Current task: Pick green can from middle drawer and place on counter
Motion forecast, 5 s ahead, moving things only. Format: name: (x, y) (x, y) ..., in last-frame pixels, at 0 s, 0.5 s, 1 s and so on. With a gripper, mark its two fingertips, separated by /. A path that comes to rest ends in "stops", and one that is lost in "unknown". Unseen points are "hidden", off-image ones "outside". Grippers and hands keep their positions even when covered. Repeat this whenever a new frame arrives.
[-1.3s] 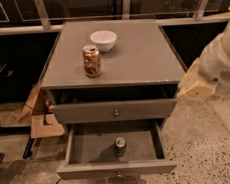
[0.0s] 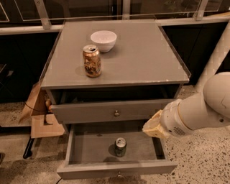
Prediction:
robot gripper: (143, 131)/(144, 127) (141, 138)/(142, 134) (139, 144)/(140, 141) (138, 149)/(139, 146) (137, 149)/(138, 146) (135, 150)/(136, 147) (130, 154)/(133, 143) (126, 159)/(132, 137) (125, 165)/(134, 130) (121, 160)/(129, 132) (118, 158)/(127, 132)

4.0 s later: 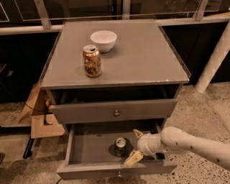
green can: (120, 147) (120, 147) (120, 147) (120, 147) (120, 147) (120, 146) (121, 146) (122, 142) (124, 135) (124, 131) (125, 126)
robot gripper: (125, 165)/(134, 130) (121, 160)/(129, 132) (118, 158)/(127, 132) (117, 157)/(125, 133) (116, 154)/(123, 134) (116, 152)/(122, 136) (117, 150)/(123, 136) (118, 147)/(124, 133) (119, 138)/(125, 125) (119, 135)/(126, 120) (120, 130)/(127, 115)

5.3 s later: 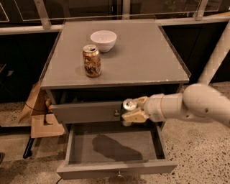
green can: (129, 112) (132, 87) (131, 82) (131, 68) (130, 60) (129, 56) (129, 57) (130, 59) (129, 61) stops
robot gripper: (122, 116)/(130, 101) (124, 90)/(134, 73) (123, 86)/(133, 68) (123, 71)/(133, 54) (122, 62)/(133, 47) (121, 57)/(132, 44) (122, 57)/(132, 45) (122, 59)/(133, 47) (121, 61)/(132, 50) stops

